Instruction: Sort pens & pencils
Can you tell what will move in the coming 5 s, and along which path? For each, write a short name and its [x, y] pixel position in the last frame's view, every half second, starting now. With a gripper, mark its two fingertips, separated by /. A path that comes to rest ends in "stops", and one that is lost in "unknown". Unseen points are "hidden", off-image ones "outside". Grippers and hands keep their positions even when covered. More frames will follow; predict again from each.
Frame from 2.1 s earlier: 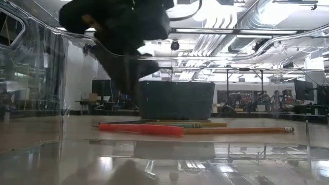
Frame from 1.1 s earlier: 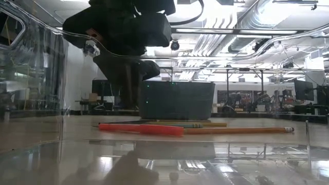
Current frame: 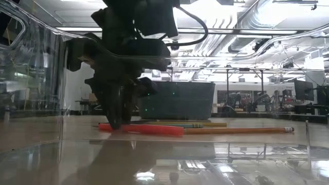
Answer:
red pen: [141, 129] [141, 129] [141, 129] [142, 129] [142, 129] [157, 104] [189, 51] [175, 56] [166, 63] [170, 67] hidden
robot's left gripper: [123, 130]/[117, 129] [123, 132]/[117, 132] [121, 133]/[115, 134] [123, 132]/[119, 132] [123, 130]/[122, 130] [138, 106]/[137, 106] [174, 56]/[174, 56] [163, 60]/[163, 60] [160, 63]/[160, 63] [162, 70]/[162, 69] [157, 66]/[156, 65]

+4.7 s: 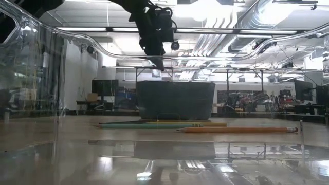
robot's left gripper: [162, 70]/[161, 70] [157, 46]/[155, 44] outside outside outside [100, 17]/[96, 11] [99, 28]/[95, 22] [98, 28]/[94, 22] [95, 29]/[91, 24] [93, 32]/[89, 27] [92, 32]/[87, 26]
robot's right gripper: outside outside outside outside [205, 2]/[203, 6] [249, 38]/[248, 42] [262, 78]/[260, 81] [260, 102]/[257, 103] [262, 109]/[257, 111] [265, 116]/[259, 117] [264, 127]/[258, 127]

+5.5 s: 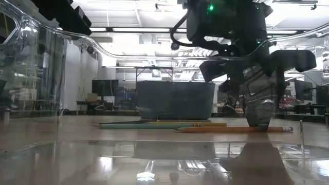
orange pencil: [234, 129] [234, 129] [234, 129] [191, 105] [184, 54] [201, 23] [244, 6] hidden hidden hidden hidden
robot's left gripper: [90, 34]/[85, 28] [90, 34]/[85, 28] [90, 34]/[86, 28] [87, 32]/[82, 26] [81, 39]/[75, 34] [81, 39]/[75, 34] [79, 42]/[73, 36] [75, 44]/[69, 39] [72, 47]/[66, 42] stops
robot's right gripper: [262, 132]/[256, 132] [260, 133]/[257, 132] [257, 131]/[256, 131] [218, 109]/[218, 109] [207, 61]/[207, 61] [214, 19]/[213, 20] outside outside outside [184, 1]/[180, 9] [185, 71]/[183, 74]

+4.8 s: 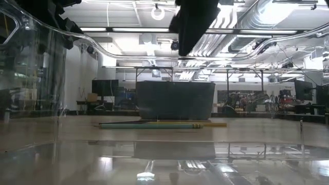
yellow pencil: [184, 124] [184, 124] [184, 124] [185, 124] [185, 124] [185, 123] [182, 122] [160, 86] [158, 44] [206, 10] hidden
robot's right gripper: [185, 52]/[183, 55] [194, 92]/[193, 94] [213, 112]/[211, 114] [206, 119]/[204, 120] [207, 125]/[205, 125] [205, 125]/[205, 125] [204, 125]/[204, 125] [174, 91]/[174, 91] [181, 52]/[180, 54] [204, 5]/[202, 10] outside

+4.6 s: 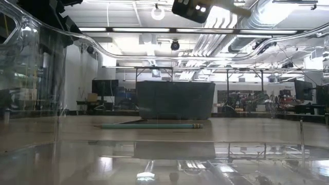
green pencil: [149, 126] [149, 126] [149, 126] [149, 126] [149, 126] [149, 126] [149, 126] [149, 126] [144, 119] [129, 91] [121, 50]
robot's left gripper: [71, 44]/[65, 38] [71, 44]/[65, 38] [72, 43]/[65, 37] [76, 39]/[68, 33] [75, 39]/[68, 33] [75, 39]/[68, 34] [75, 40]/[68, 34] [76, 40]/[68, 35] [75, 40]/[68, 34] [71, 28]/[64, 21] [63, 28]/[55, 21]
robot's right gripper: outside/[204, 3] outside [159, 30]/[158, 38] [163, 80]/[163, 83] [177, 107]/[176, 107] [184, 118]/[183, 118] [183, 127]/[182, 126] [181, 126]/[181, 126] [179, 126]/[179, 126] [151, 95]/[151, 95] [151, 52]/[151, 52]

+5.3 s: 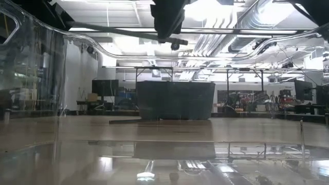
green pencil: [125, 32] [131, 10] hidden hidden hidden hidden hidden hidden hidden hidden hidden
robot's left gripper: [63, 29]/[55, 22] [62, 28]/[54, 22] [62, 29]/[54, 22] [62, 29]/[54, 22] [62, 28]/[55, 21] [81, 27]/[74, 20] [115, 60]/[114, 56] [125, 64]/[125, 61] [134, 82]/[135, 80] [133, 99]/[136, 97] [133, 110]/[136, 109]
robot's right gripper: [162, 39]/[162, 39] [184, 16]/[184, 16] outside outside outside outside [173, 7]/[175, 9] [189, 27]/[190, 27] [202, 20]/[202, 21] [206, 15]/[206, 17] [204, 14]/[205, 16]

